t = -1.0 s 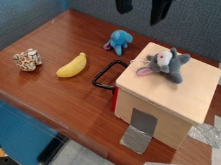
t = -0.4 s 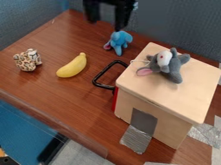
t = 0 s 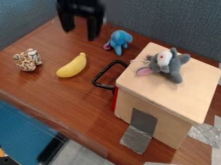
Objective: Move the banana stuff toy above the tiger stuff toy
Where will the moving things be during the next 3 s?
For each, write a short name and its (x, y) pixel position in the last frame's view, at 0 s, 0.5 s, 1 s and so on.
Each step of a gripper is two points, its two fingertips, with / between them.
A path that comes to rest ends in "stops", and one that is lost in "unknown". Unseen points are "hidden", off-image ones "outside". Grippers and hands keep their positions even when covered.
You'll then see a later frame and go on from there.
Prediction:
yellow toy banana: (73, 67) (73, 67) (73, 67) (73, 63) (65, 40) (56, 42) (56, 44)
black robot gripper: (69, 31)/(92, 40) (68, 52)/(86, 63) (68, 63)/(85, 74) (69, 62)/(81, 71) (61, 40)/(74, 48) (51, 42)/(64, 48) (50, 41)/(66, 48)

